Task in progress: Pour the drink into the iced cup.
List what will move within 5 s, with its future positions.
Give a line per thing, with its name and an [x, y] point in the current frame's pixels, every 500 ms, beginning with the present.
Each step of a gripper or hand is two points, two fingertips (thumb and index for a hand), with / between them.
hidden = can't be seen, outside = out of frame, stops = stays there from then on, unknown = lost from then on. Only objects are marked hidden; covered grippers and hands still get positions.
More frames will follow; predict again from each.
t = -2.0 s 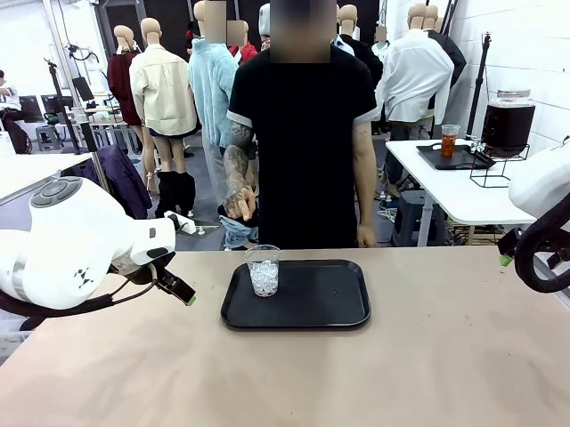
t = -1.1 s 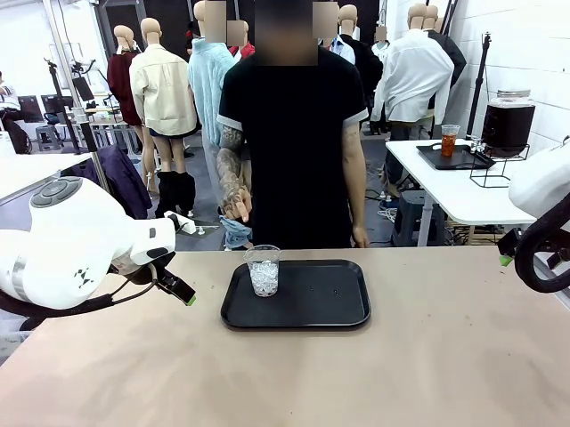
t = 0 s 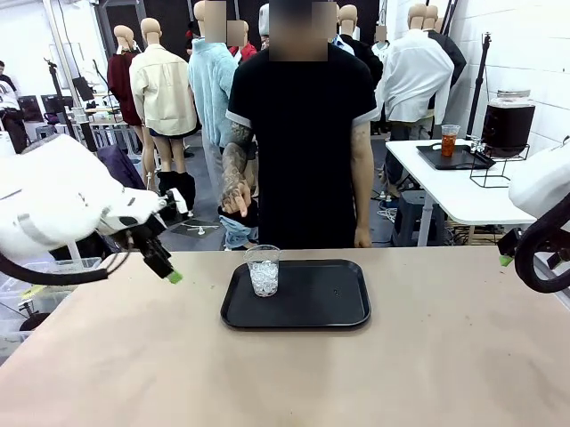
robot's left gripper: [179, 281]/[169, 260] [175, 277]/[181, 257] [180, 277]/[185, 259] [194, 287]/[202, 270] [230, 286]/[236, 269] [240, 285]/[245, 266] [248, 283]/[253, 265] [253, 282]/[258, 264] [259, 285]/[265, 267] [262, 286]/[270, 268] [264, 286]/[272, 267]

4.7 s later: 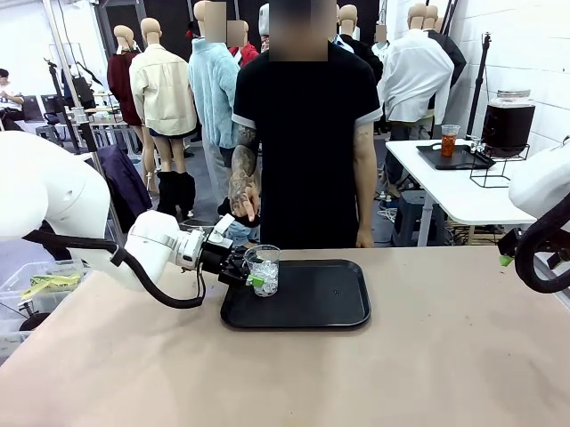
clear plastic cup with ice: [264, 270] [264, 270] [264, 271] [264, 271] [265, 271] [263, 271] [263, 270] [260, 258] [253, 228] [246, 203] [243, 201]
hand on the left: [256, 209]/[251, 221] [257, 209]/[252, 220] [258, 209]/[253, 220] [258, 210]/[254, 220] [258, 210]/[253, 220] [258, 209]/[253, 220] [259, 209]/[254, 219] [261, 209]/[252, 221] [265, 207]/[247, 225] [268, 208]/[243, 231] [265, 214]/[248, 237]
robot's left gripper: [263, 286]/[270, 268] [266, 287]/[273, 268] [270, 287]/[276, 271] [270, 287]/[277, 272] [270, 287]/[276, 273] [269, 287]/[275, 273] [269, 287]/[275, 273] [269, 277]/[274, 263] [265, 240]/[267, 226] [256, 214]/[255, 202] [253, 212]/[251, 200]

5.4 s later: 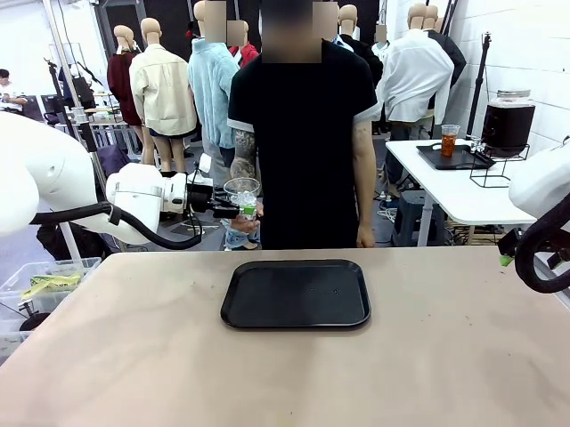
clear plastic cup with ice: [243, 201] [243, 200] [244, 195] [251, 170] [244, 167] [243, 164] [248, 162] [275, 161] [391, 142] [427, 153] [460, 164]
hand on the left: [262, 213]/[255, 226] [262, 213]/[258, 223] [261, 207]/[260, 218] [269, 179]/[255, 184] [261, 174]/[246, 180] [261, 171]/[245, 175] [265, 170]/[250, 175] [291, 168]/[281, 173] [396, 144]/[403, 148] [430, 155]/[437, 159] [465, 147]/[472, 151]
hand on the right: [359, 245]/[365, 254] [358, 245]/[364, 254] [357, 245]/[363, 254] [354, 244]/[361, 254] [353, 244]/[358, 254] [354, 246]/[361, 255] [350, 244]/[355, 253] [354, 239]/[358, 248] [388, 182]/[396, 195] [419, 147]/[433, 141] [455, 158]/[463, 153]
robot's left gripper: [254, 212]/[252, 200] [254, 212]/[252, 200] [243, 211]/[240, 196] [215, 215]/[207, 198] [155, 256]/[139, 242] [110, 276]/[86, 266] stops

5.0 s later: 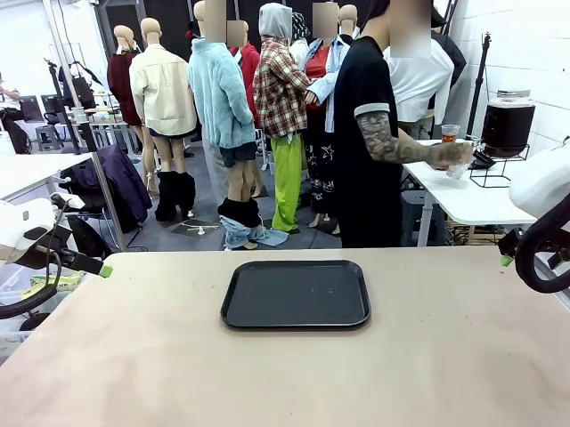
clear plastic cup with ice: [460, 164] [464, 165] [466, 163] [466, 164] [466, 164] [466, 165] [466, 165] [467, 165] [467, 165] [456, 162] [448, 152]
hand on the left: [465, 147]/[472, 151] [481, 138]/[486, 130] [480, 140]/[491, 133] [480, 140]/[491, 133] [480, 140]/[491, 133] [480, 140]/[491, 133] [480, 140]/[491, 133] [479, 140]/[488, 133] [474, 142]/[482, 139] [471, 149]/[479, 149] [465, 159]/[471, 163]
hand on the right: [455, 158]/[463, 153] [462, 165]/[468, 157] [462, 162]/[471, 155] [463, 163]/[471, 156] [463, 163]/[471, 156] [463, 164]/[471, 157] [464, 164]/[472, 157] [464, 165]/[472, 157] [464, 165]/[471, 157] [453, 161]/[461, 154] [447, 150]/[455, 143]

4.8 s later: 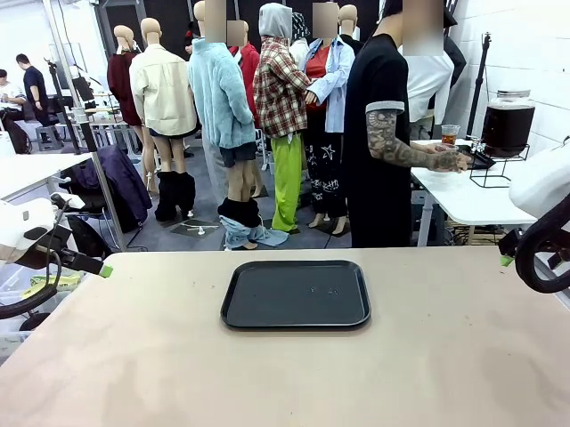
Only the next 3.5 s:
clear plastic cup with ice: [444, 157] [454, 143] [457, 150] stops
hand on the left: [465, 158]/[472, 162] [465, 160]/[470, 165] [461, 165]/[466, 171] [454, 168]/[459, 174] [403, 196]/[404, 204] [325, 233]/[320, 244] [264, 240]/[258, 251] [256, 242]/[252, 253]
hand on the right: [440, 154]/[451, 148] [457, 144]/[460, 136] [461, 149]/[462, 142] [450, 149]/[451, 140] [417, 170]/[417, 169] [384, 208]/[384, 217] [376, 236]/[382, 245] [351, 243]/[358, 252]

